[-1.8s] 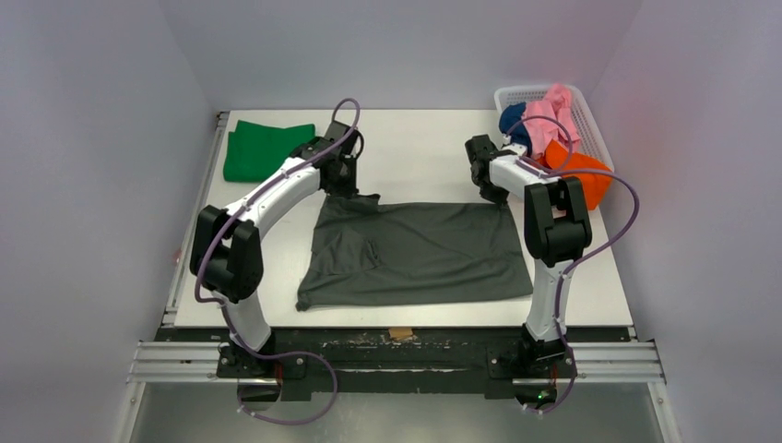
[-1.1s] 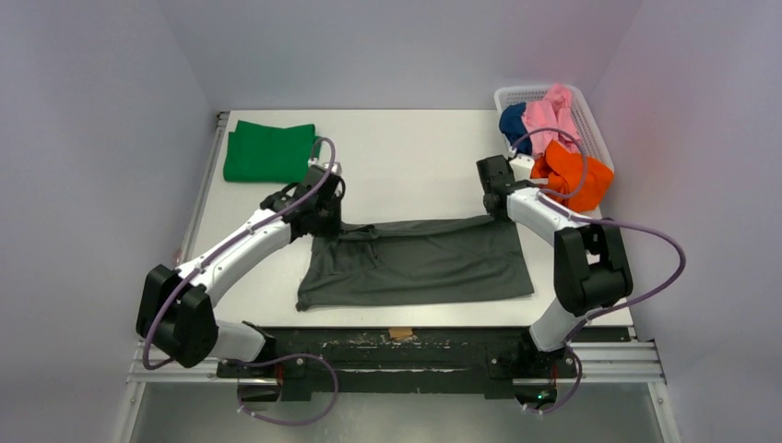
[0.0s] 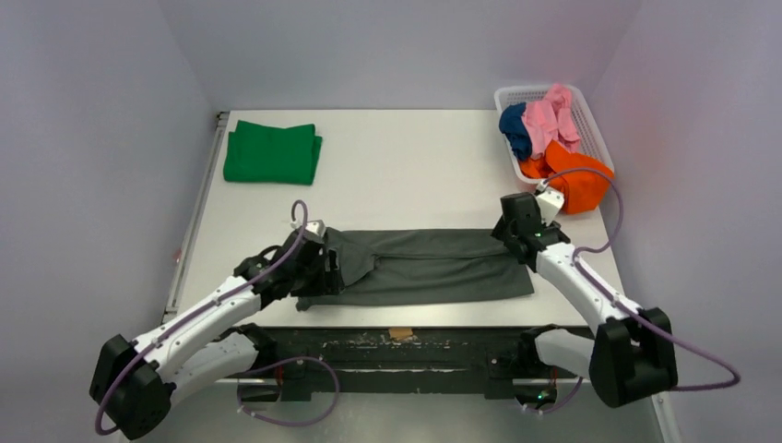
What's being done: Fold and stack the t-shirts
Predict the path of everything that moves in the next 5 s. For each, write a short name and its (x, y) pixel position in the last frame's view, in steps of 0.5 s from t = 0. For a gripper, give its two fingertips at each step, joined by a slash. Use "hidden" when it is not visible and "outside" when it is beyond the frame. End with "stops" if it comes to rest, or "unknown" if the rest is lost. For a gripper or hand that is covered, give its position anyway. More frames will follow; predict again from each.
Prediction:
dark grey t-shirt: (415, 266) (414, 262) (413, 256) (410, 241) (413, 247) (412, 245) (410, 243) (409, 242) (409, 242) (406, 238) (403, 222)
robot's left gripper: (318, 288)/(343, 286) (337, 262)/(370, 258) (362, 220)/(389, 207) (405, 174)/(427, 157) (397, 178)/(421, 162) (385, 161)/(413, 149) (387, 184)/(412, 170) (381, 167)/(404, 152) (309, 194)/(340, 182) (297, 256)/(328, 244) (302, 260)/(332, 247)
robot's right gripper: (505, 231)/(527, 244) (462, 220)/(487, 230) (449, 234)/(473, 243) (411, 287)/(436, 284) (435, 284)/(468, 284) (442, 289)/(473, 291) (417, 282)/(446, 277) (400, 237)/(432, 229) (379, 203)/(407, 193) (365, 185)/(393, 181) (369, 155)/(395, 159)

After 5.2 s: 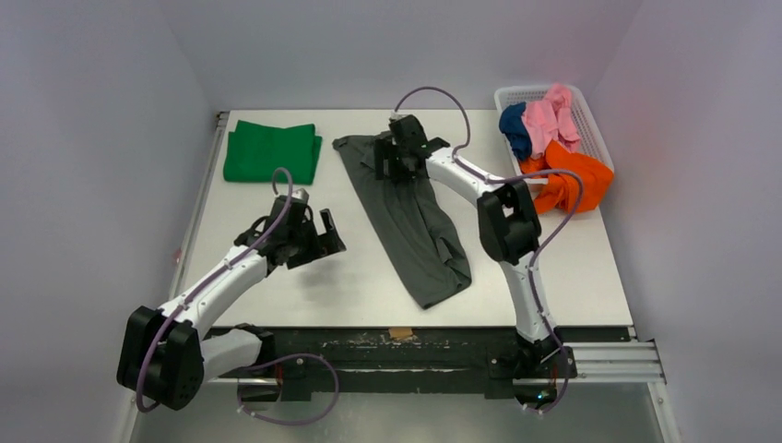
dark grey t-shirt: (404, 215) (404, 214) (410, 215) (407, 215) (407, 215) (393, 219) (386, 221) (386, 221) (386, 224) stops
robot's left gripper: (313, 259)/(343, 248) (346, 225)/(376, 217) (394, 177)/(420, 169) (384, 181)/(408, 169) (385, 179)/(408, 166) (389, 170)/(411, 156) (377, 171)/(402, 160) (335, 268)/(365, 264) (345, 308)/(360, 304) (352, 320)/(352, 320) (357, 309)/(357, 309)
robot's right gripper: (377, 175)/(403, 173) (424, 222)/(447, 218) (443, 259)/(452, 257) (454, 286)/(475, 286) (426, 265)/(451, 263) (373, 294)/(395, 285) (387, 296)/(409, 286) (409, 314)/(424, 309) (404, 308)/(410, 306) (419, 319)/(419, 319) (417, 314)/(417, 314)

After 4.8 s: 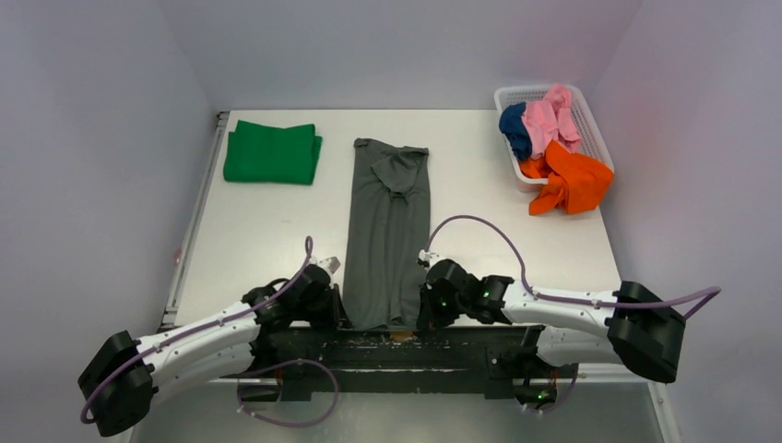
dark grey t-shirt: (387, 236) (389, 218) (390, 206) (390, 202) (390, 201) (390, 201) (390, 201) (388, 216) (385, 246) (386, 234) (386, 228)
robot's left gripper: (353, 327)/(353, 327) (362, 278)/(362, 278) (366, 221)/(366, 221) (359, 205)/(373, 201) (337, 223)/(366, 215) (338, 261)/(358, 254) (357, 252)/(357, 252) (355, 265)/(355, 265) (338, 289)/(338, 289) (342, 232)/(342, 232) (352, 193)/(352, 193)
robot's right gripper: (419, 325)/(419, 325) (415, 282)/(415, 282) (416, 227)/(416, 227) (419, 205)/(420, 205) (411, 212)/(431, 212) (426, 257)/(437, 258) (422, 255)/(427, 255) (423, 268)/(423, 268) (422, 297)/(422, 297) (434, 237)/(434, 237) (433, 202)/(433, 202)

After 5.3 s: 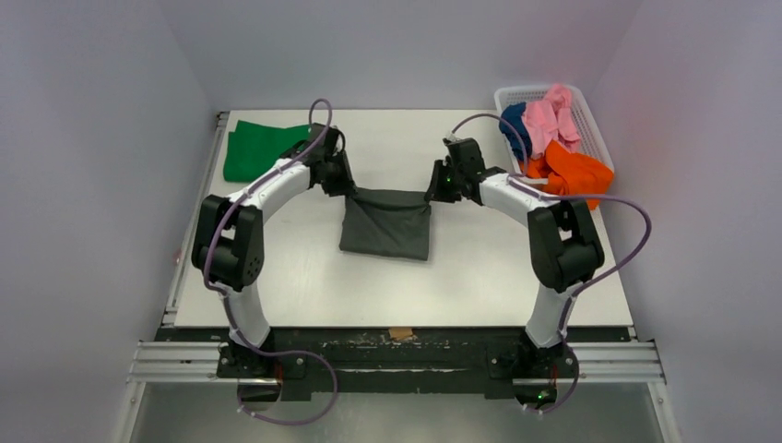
dark grey t-shirt: (386, 224) (386, 224) (386, 224) (381, 211) (338, 174) (304, 144) (298, 139) (290, 124) (292, 127) (284, 147) (274, 153)
robot's left gripper: (349, 192)/(355, 190) (335, 205)/(364, 196) (351, 215)/(363, 212) (356, 193)/(356, 193) (310, 138)/(310, 138) (287, 111)/(287, 111) (284, 109)/(284, 109) (278, 98)/(278, 98) (283, 101)/(283, 101) (261, 128)/(261, 128) (229, 138)/(258, 135)
robot's right gripper: (427, 196)/(430, 196) (428, 182)/(450, 186) (441, 215)/(463, 219) (450, 209)/(473, 213) (458, 207)/(482, 211) (462, 206)/(488, 211) (464, 205)/(493, 211) (468, 203)/(499, 210) (468, 204)/(499, 211) (469, 208)/(500, 215) (470, 212)/(501, 219)

